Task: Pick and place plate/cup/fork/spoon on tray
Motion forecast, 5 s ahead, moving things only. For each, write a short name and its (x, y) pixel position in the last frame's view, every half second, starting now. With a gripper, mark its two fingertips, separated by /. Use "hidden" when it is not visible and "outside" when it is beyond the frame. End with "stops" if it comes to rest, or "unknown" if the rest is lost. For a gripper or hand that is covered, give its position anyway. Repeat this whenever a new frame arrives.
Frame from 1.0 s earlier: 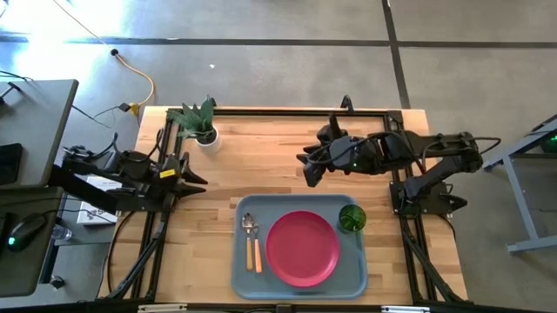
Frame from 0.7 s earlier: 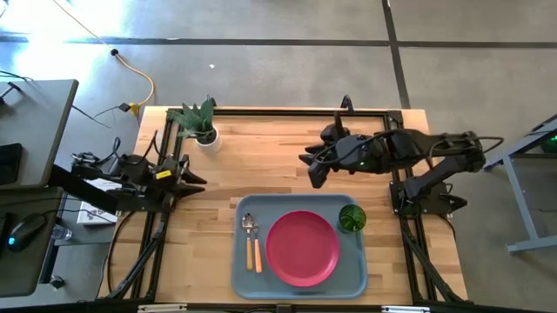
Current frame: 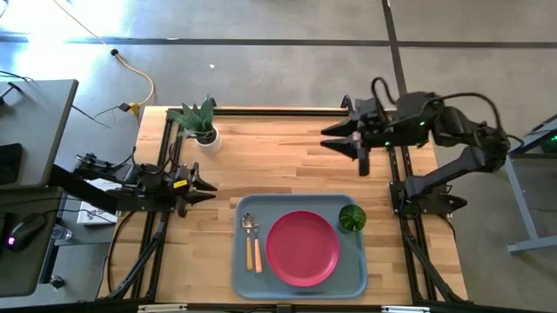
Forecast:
robot's right gripper: (320, 143)/(320, 134) (333, 140)/(334, 132) (360, 140)/(362, 131) (371, 157)/(371, 150) (366, 173)/(365, 166) (358, 177)/(357, 170) (350, 181)/(349, 175) stops

